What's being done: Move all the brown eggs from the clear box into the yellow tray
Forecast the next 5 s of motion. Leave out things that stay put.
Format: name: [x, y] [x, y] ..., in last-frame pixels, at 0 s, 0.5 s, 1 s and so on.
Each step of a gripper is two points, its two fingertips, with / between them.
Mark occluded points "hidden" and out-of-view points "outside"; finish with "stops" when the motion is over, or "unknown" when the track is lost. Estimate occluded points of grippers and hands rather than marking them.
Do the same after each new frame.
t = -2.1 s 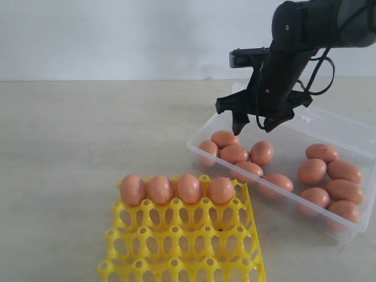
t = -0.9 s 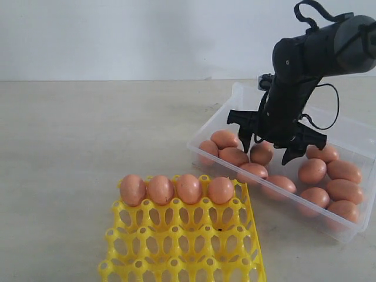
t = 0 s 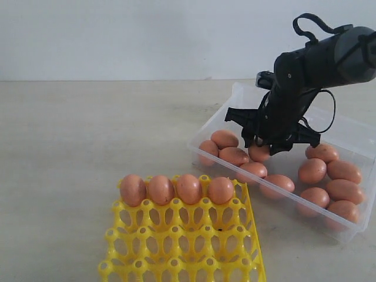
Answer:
brown egg: [259, 151] [249, 94] [176, 39] [129, 155] [123, 200] [126, 212] [126, 212] [126, 214] [127, 216] stops
robot's right gripper: [247, 145]/[268, 151] [241, 78]/[262, 78] [150, 16]/[170, 12] [93, 176]/[118, 160] [104, 209]/[129, 194] [107, 219]/[131, 203] [107, 219]/[131, 203] [107, 220]/[133, 203] [99, 209]/[128, 193] [249, 76]/[253, 75] [307, 100]/[310, 98]

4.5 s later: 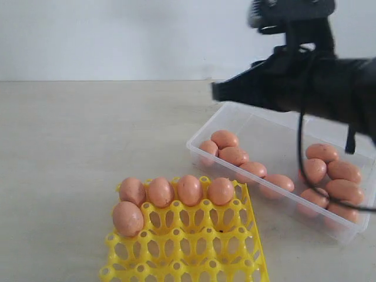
robot's right gripper: [249, 76]/[253, 75] [307, 100]/[310, 98] outside [300, 79]/[301, 79] outside outside [335, 123]/[335, 123] [305, 140]/[324, 124] [315, 155]/[332, 139] [314, 162]/[331, 147] [308, 155]/[324, 145]

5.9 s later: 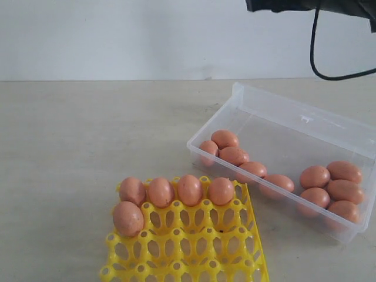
brown egg: hidden hidden hidden [167, 199] [159, 202] [157, 203] [159, 204] [162, 207] [160, 209] [157, 211] [156, 211]
robot's right gripper: outside outside [217, 153]/[234, 143] [159, 211]/[174, 194] [139, 211]/[156, 196] [146, 214]/[164, 198] [149, 217]/[166, 199] [151, 219]/[168, 200] [149, 211]/[166, 194] [145, 221]/[160, 201] [145, 223]/[161, 203]

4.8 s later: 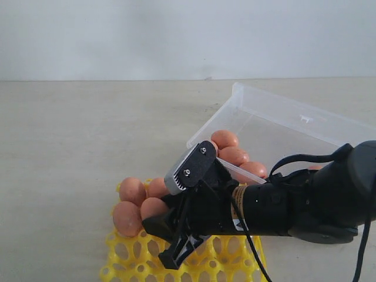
brown egg: hidden hidden [344, 172] [344, 172] [344, 172] [344, 172] [344, 172] [345, 173] [347, 173] [348, 173] [336, 156]
robot's right gripper: [145, 224]/[160, 204] [145, 222]/[162, 201] [138, 172]/[158, 156] [288, 108]/[303, 106] [311, 146]/[339, 132] [324, 162]/[347, 145] [324, 164]/[348, 153] [330, 173]/[353, 162] [334, 179]/[355, 166] [331, 182]/[350, 171] [329, 179]/[345, 170]

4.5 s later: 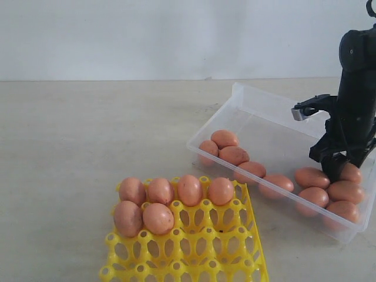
brown egg: [348, 173] [336, 156] [316, 135] [287, 112] hidden hidden [307, 83] [372, 11] hidden hidden [253, 153]
robot's right gripper: [331, 182]/[350, 171] [329, 179]/[345, 170] [299, 135]/[318, 129] [253, 45]/[271, 48] outside outside [295, 90]/[305, 76] [355, 6]/outside outside outside [239, 175]/[256, 161]

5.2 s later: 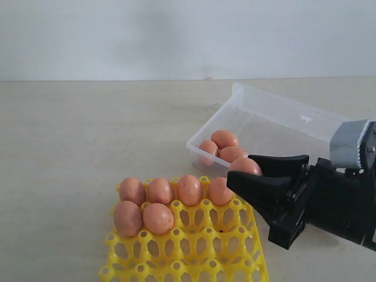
brown egg: [246, 171] [218, 179] [190, 187] [181, 197] [182, 205] [185, 211] [187, 212] [190, 213] hidden [191, 215] [191, 215]
robot's right gripper: [232, 174]/[248, 160] [191, 202]/[205, 186] [176, 191]/[190, 175] [165, 204]/[179, 184] [168, 211]/[182, 189] [172, 220]/[186, 198] [172, 222]/[186, 199] [169, 220]/[188, 191] [156, 174]/[179, 151] [236, 102]/[265, 92] [213, 134]/[232, 120]

